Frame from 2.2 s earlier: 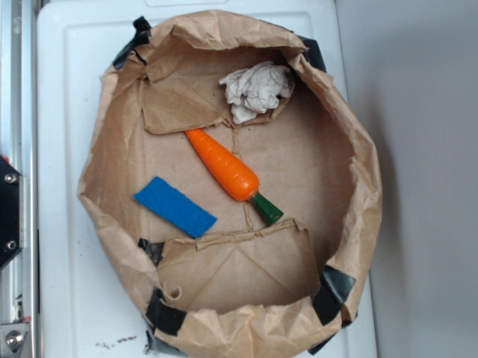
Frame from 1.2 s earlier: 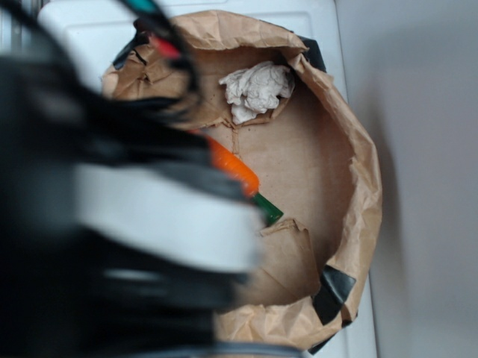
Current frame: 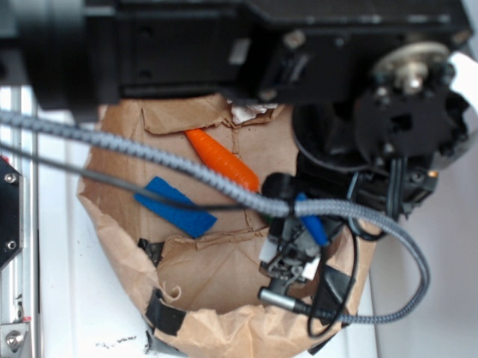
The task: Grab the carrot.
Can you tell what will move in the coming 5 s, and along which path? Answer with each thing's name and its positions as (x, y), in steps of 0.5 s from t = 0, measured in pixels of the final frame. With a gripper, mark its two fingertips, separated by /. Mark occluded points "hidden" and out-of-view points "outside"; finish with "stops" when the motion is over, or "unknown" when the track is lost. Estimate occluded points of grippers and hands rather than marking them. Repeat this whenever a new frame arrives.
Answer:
orange toy carrot: (232, 174) (232, 174) (232, 174) (232, 174) hidden (225, 177) (225, 177) (225, 177) (221, 178) (212, 160) (202, 164)
crumpled white paper: (256, 89) (256, 89) (256, 89) hidden (255, 94) hidden hidden hidden (246, 76) (245, 75) hidden
black robot gripper: (302, 179)/(366, 200) (293, 139)/(354, 163) (228, 131)/(288, 155) (200, 160)/(256, 182) (209, 175)/(261, 195) (206, 165)/(265, 189) (190, 153)/(250, 181) (220, 147)/(275, 169) (229, 153)/(280, 171) (230, 158)/(274, 172) (235, 155)/(284, 173)

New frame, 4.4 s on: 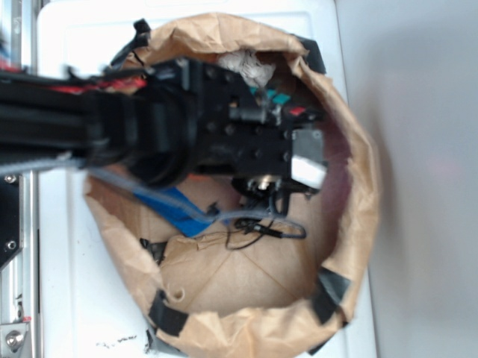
orange toy carrot: (214, 160) (204, 163) (223, 160) (223, 160) (223, 160) (223, 160) (223, 160) (223, 160) (223, 160) (221, 165) (219, 177)
blue sponge: (175, 207) (174, 205) (174, 205) (174, 205) (174, 205) (174, 205) (174, 205) (174, 205) (174, 208) (167, 218) (167, 186)
crumpled white paper: (245, 75) hidden hidden hidden hidden hidden hidden hidden (250, 88) (250, 90) hidden
black robot gripper: (229, 158)/(273, 172) (234, 156)/(282, 173) (238, 148)/(291, 167) (238, 148)/(291, 167) (238, 148)/(291, 167) (229, 155)/(279, 176) (230, 151)/(281, 154) (205, 152)/(259, 142) (192, 161)/(245, 147) (198, 170)/(237, 157) (199, 181)/(236, 167)

